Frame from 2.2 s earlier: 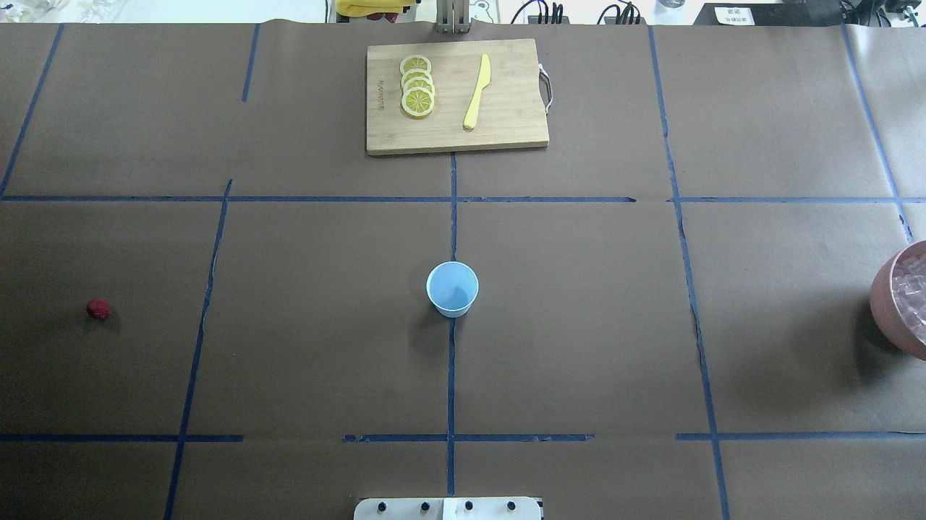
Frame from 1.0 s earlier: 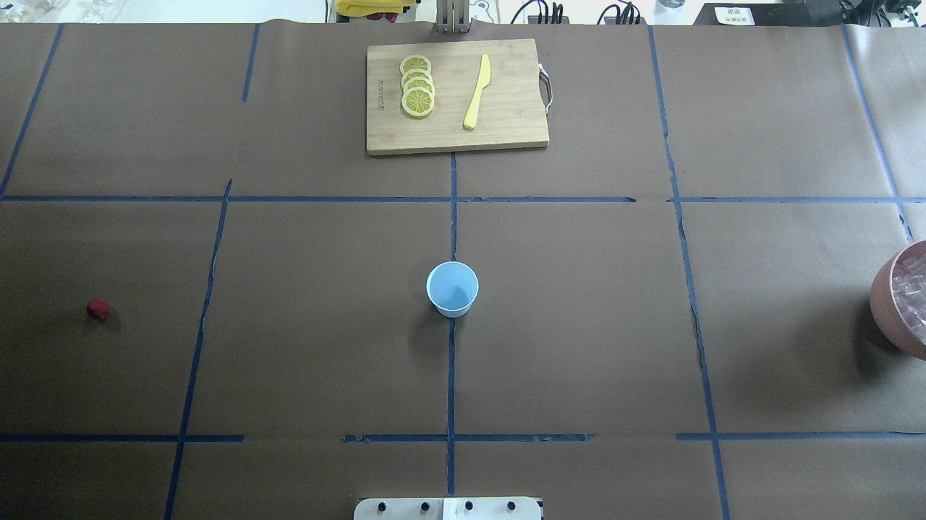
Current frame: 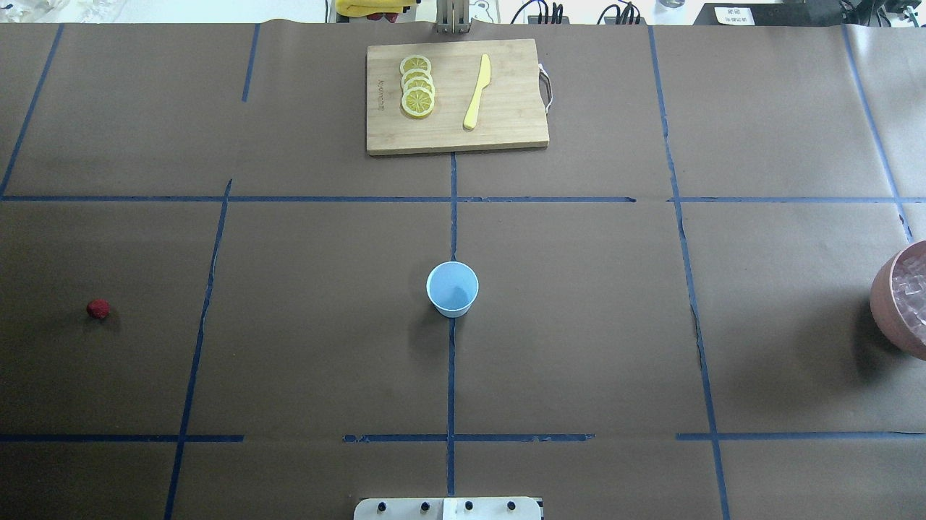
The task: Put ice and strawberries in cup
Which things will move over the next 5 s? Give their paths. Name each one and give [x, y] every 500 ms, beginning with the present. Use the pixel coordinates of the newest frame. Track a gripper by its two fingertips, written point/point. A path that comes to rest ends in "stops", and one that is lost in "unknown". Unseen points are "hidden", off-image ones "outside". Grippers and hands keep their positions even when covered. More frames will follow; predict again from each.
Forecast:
clear ice cube: hidden hidden hidden hidden hidden hidden [833, 195] [618, 193] [468, 261] hidden hidden
robot gripper: outside outside outside outside outside outside [832, 193]/[839, 204] [608, 193]/[625, 198] [458, 271]/[478, 271] [442, 279]/[466, 279] [435, 282]/[462, 282]

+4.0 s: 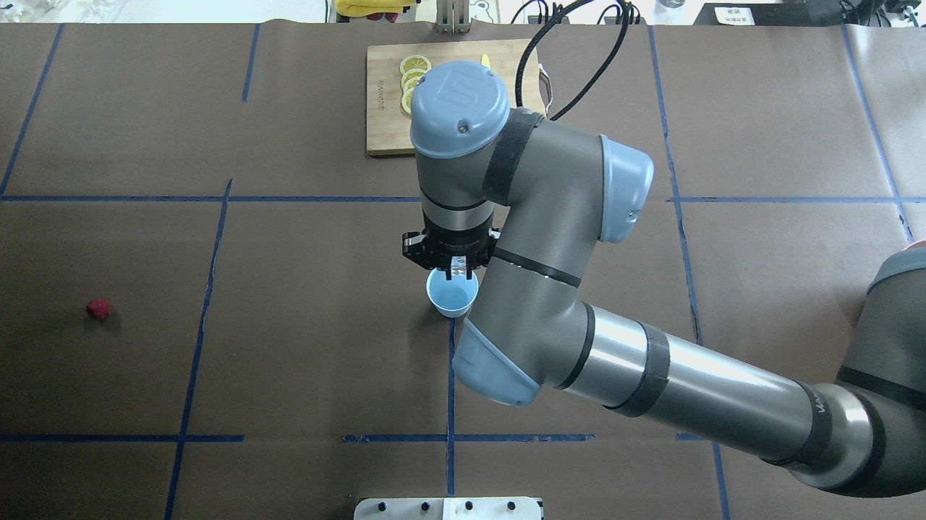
clear ice cube: [459, 266] hidden hidden hidden [457, 298] stops
robot gripper: [449, 276]/[469, 276] [441, 279]/[465, 279] [434, 283]/[462, 283] [427, 286]/[459, 286] [484, 245]/[549, 237] [674, 202]/[722, 194] [872, 238]/[895, 254] outside outside outside outside

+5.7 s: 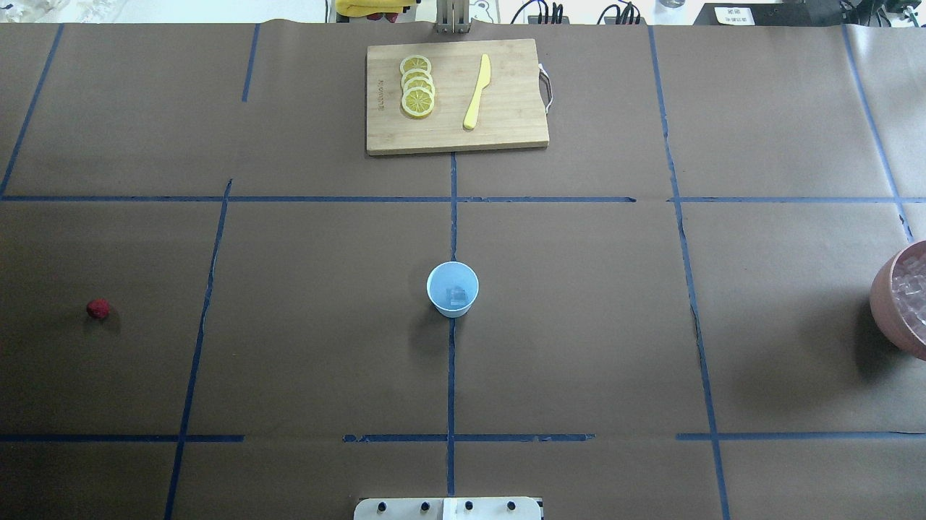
clear ice cube: hidden hidden hidden [871, 169] [668, 169] [487, 264] [452, 288] [448, 289] [448, 298] stops
robot gripper: outside outside outside [872, 165]/[877, 178] [667, 164]/[675, 179] [477, 269]/[496, 270] [442, 291]/[463, 291] [437, 293]/[458, 292] [418, 293]/[475, 288] [411, 291]/[477, 286] [448, 273]/[516, 266]

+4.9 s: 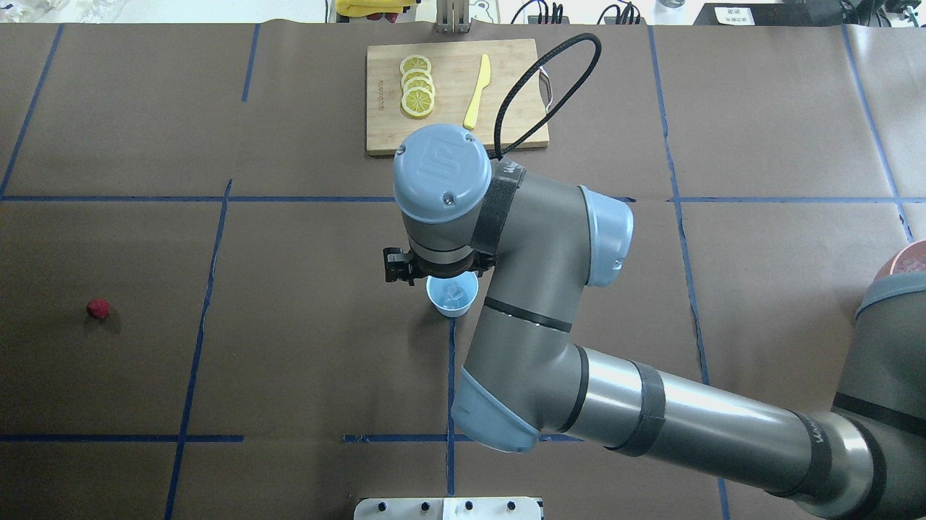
robot gripper: [411, 283]/[480, 277] [550, 247]/[614, 236] [778, 214]/[818, 208] [910, 255]/[922, 272] outside outside outside outside outside outside outside

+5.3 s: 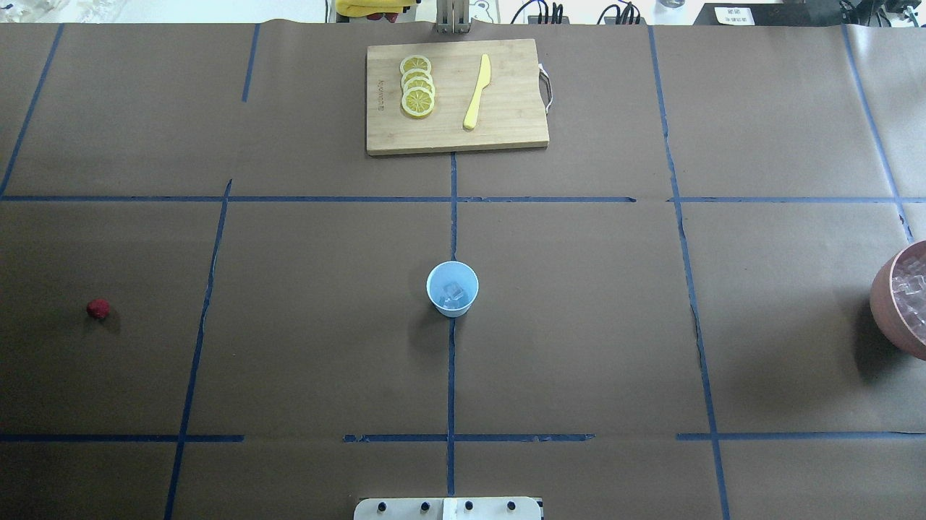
clear ice cube: hidden hidden hidden hidden hidden hidden [830, 173] [626, 202] [487, 253] [461, 279] [454, 283]
robot gripper: outside outside outside outside outside outside [829, 170]/[838, 180] [617, 203]/[636, 206] [478, 261]/[497, 260] [451, 286]/[471, 285] [446, 289]/[466, 287]

